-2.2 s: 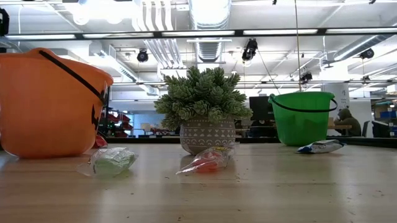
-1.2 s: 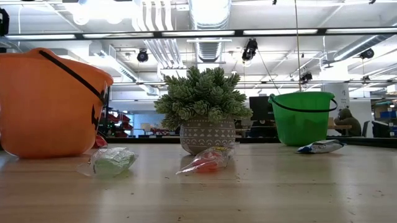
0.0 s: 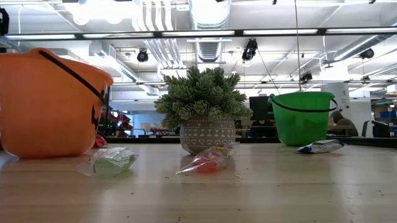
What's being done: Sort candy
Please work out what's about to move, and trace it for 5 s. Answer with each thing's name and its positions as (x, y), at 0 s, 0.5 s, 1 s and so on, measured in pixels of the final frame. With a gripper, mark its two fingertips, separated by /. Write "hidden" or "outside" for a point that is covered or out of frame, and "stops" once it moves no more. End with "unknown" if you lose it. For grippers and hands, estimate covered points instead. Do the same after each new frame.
robot's left gripper: outside outside outside outside outside outside outside outside (45, 8)/(45, 8) (43, 36)/(43, 36) (47, 38)/(40, 32)

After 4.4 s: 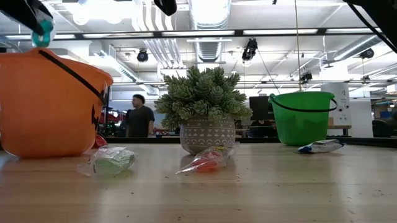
robot's left gripper: (43, 32)/(43, 32) (46, 38)/(40, 33) (66, 33)/(61, 28) (78, 31)/(78, 26) (82, 31)/(86, 27) (83, 36)/(89, 32) (81, 42)/(89, 39) (89, 46)/(97, 44) (100, 42)/(107, 39) stops
robot's right gripper: outside outside outside/(128, 10) (134, 22)/(142, 33) (151, 40)/(156, 50) (148, 81)/(152, 89) (145, 87)/(149, 95) (143, 85)/(147, 93) (182, 117)/(187, 122) (203, 125)/(206, 129) (217, 139)/(220, 142)

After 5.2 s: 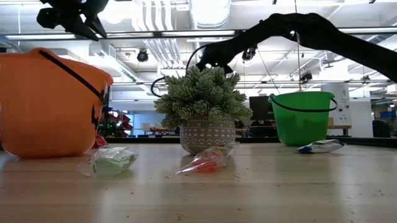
red wrapped gummy candy: hidden hidden hidden (178, 75) (150, 41) (133, 19) (123, 5) (121, 2) hidden hidden hidden
robot's left gripper: (99, 39)/(106, 37) (100, 39)/(107, 37) (102, 37)/(108, 34) (112, 31)/(118, 26) (122, 19)/(125, 9) (121, 11)/(122, 1) (123, 12)/(122, 2) (125, 9)/(124, 4) (122, 0)/outside outside outside
robot's right gripper: (216, 141)/(219, 143) (221, 150)/(223, 151) (213, 131)/(213, 131) (188, 89)/(188, 89) (147, 41)/(147, 41) (130, 12)/(130, 13) (123, 1)/(123, 1) outside outside outside outside

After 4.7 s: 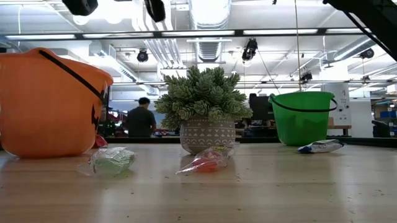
robot's left gripper: outside (74, 2)/(74, 2) (53, 6)/(52, 5) (71, 28)/(64, 16) (82, 42)/(78, 35) (81, 42)/(77, 35) (81, 42)/(78, 35) (81, 42)/(78, 34) (79, 41)/(76, 33) (78, 39)/(74, 31) (78, 39)/(73, 31)
robot's right gripper: outside outside outside (145, 9)/(151, 21) (221, 15)/(226, 25) outside/(237, 1) (192, 7)/(206, 23) outside/(200, 3) (176, 5)/(201, 34) (185, 96)/(223, 111) (202, 118)/(240, 131)

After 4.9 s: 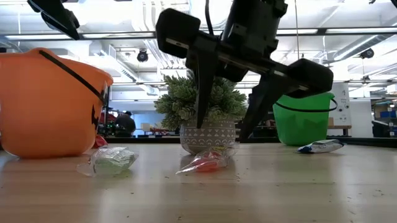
red candy in clear wrapper: (209, 160) (208, 156) (208, 153) (198, 138) hidden (131, 1) hidden hidden hidden hidden hidden
robot's left gripper: (78, 39)/(73, 31) (78, 39)/(73, 31) (78, 39)/(73, 31) (78, 39)/(73, 31) (75, 27)/(68, 15) outside (112, 4)/outside (118, 5)/outside outside outside outside
robot's right gripper: (199, 114)/(238, 127) (198, 131)/(237, 145) (212, 146)/(228, 152) (212, 140)/(212, 140) (133, 27)/(133, 28) outside (139, 4)/(139, 4) outside outside outside outside

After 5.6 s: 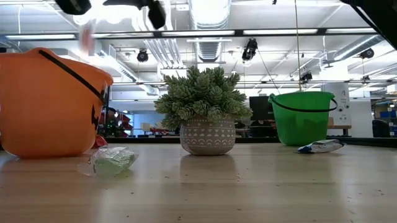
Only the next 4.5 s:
robot's left gripper: outside outside (70, 20)/(67, 17) (81, 38)/(89, 35) (86, 57)/(98, 56) (98, 73)/(110, 72) (102, 88)/(113, 87) (92, 112)/(102, 110) (91, 123)/(100, 120) (93, 123)/(98, 121)
robot's right gripper: outside outside (122, 20)/(130, 29) (167, 44)/(173, 49) (181, 64)/(184, 67) (186, 82)/(190, 83) (189, 89)/(192, 91) (191, 93)/(194, 94) (194, 97)/(197, 98) (197, 103)/(200, 105)

